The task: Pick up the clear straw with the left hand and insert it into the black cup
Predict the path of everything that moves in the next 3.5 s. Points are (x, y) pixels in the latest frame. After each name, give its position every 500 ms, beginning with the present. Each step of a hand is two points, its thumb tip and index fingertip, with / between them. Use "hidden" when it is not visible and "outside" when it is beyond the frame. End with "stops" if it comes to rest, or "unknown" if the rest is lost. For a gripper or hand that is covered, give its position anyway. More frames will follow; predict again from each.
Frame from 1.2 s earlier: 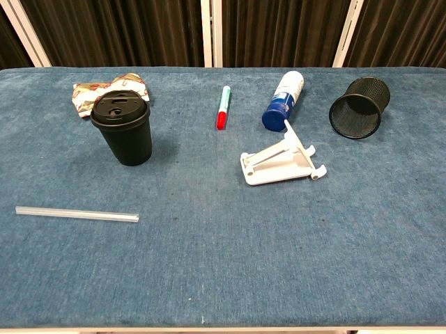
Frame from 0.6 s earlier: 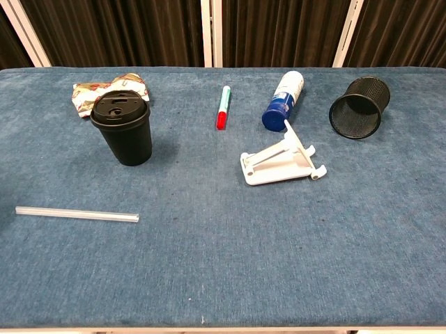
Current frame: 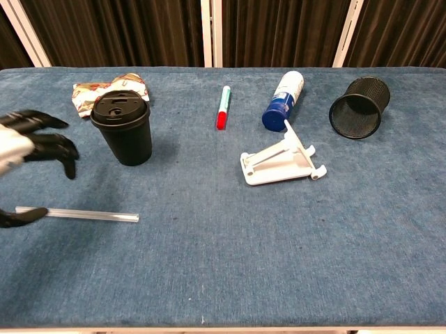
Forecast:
clear straw: (77, 214) (77, 214) (76, 215) (69, 212) (35, 104) (62, 23) (96, 18) (96, 39)
left robot hand: (46, 211)/(71, 177) (80, 219)/(95, 197) (94, 220)/(100, 207) (89, 219)/(90, 210) (45, 111)/(47, 97) (59, 25)/(69, 18) (92, 8)/(107, 5) (96, 26)/(110, 20)

